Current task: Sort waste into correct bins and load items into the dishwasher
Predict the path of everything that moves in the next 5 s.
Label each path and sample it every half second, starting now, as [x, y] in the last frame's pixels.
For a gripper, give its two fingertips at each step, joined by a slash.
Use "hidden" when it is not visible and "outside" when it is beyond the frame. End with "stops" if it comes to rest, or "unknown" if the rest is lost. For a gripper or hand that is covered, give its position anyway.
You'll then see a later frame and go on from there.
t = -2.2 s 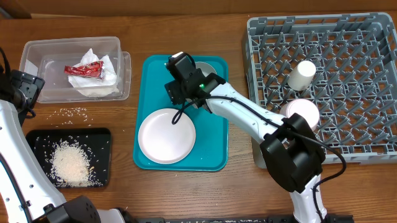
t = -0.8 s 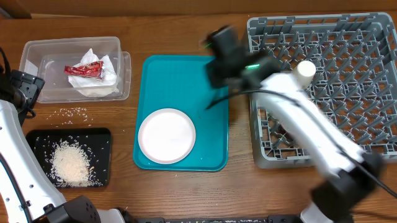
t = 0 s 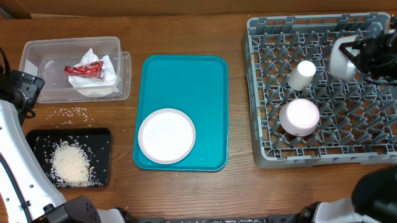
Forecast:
grey bowl: [343, 58] [321, 66] [323, 75] [325, 83] [328, 92] [329, 94] [329, 94] [332, 100] [331, 100] hidden [331, 100]
robot's right gripper: [339, 47]/[339, 47] [325, 54]/[325, 54] [329, 62]/[329, 62] [334, 68]/[334, 68] [368, 83]/[368, 93] [354, 76]/[355, 79] [326, 82]/[326, 82] [344, 98]/[344, 98] [325, 76]/[326, 77] [207, 88]/[233, 87] [186, 124]/[204, 118]

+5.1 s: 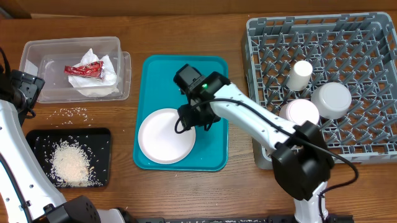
pale pink plate: [167, 136] [167, 136] [167, 136] [198, 106] [236, 69] [275, 32] [275, 36] [270, 41] stops
robot's right gripper: [185, 126]/[203, 121] [188, 131]/[199, 128] [192, 133]/[197, 132] [208, 107]/[208, 107] [296, 42]/[296, 42] [319, 28]/[319, 28] [307, 43]/[307, 43] [271, 44]/[292, 47] [278, 24]/[314, 35] [288, 66]/[328, 77] [286, 112]/[324, 124]

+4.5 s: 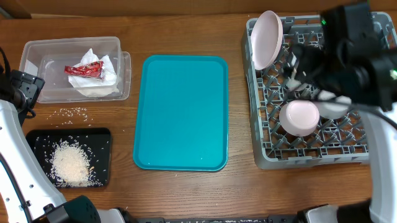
robot's right gripper: [288, 66]/[328, 77] [286, 112]/[324, 124] [282, 134]/[316, 147] [275, 134]/[309, 146] [275, 135]/[309, 147] [282, 109]/[312, 116] [270, 126]/[295, 120] [277, 128]/[303, 122] [283, 126]/[311, 124] [284, 127]/[317, 123] [296, 124]/[330, 125]

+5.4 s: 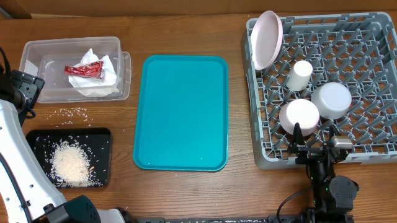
robot's left gripper: [16, 128]/[33, 91] [16, 128]/[33, 91] [16, 128]/[32, 91] [16, 128]/[33, 91] [16, 128]/[33, 91] [21, 145]/[43, 108] [64, 135]/[92, 107] [107, 132]/[135, 117] [113, 134]/[142, 124] [116, 136]/[146, 130] [115, 138]/[144, 133]

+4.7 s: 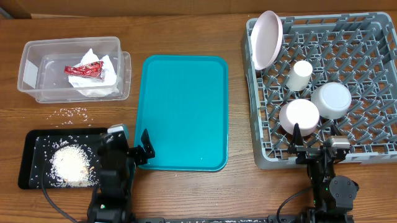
robot's left gripper: [116, 137]/[145, 131] [115, 138]/[145, 132] [115, 134]/[147, 132] [108, 131]/[141, 130] stops

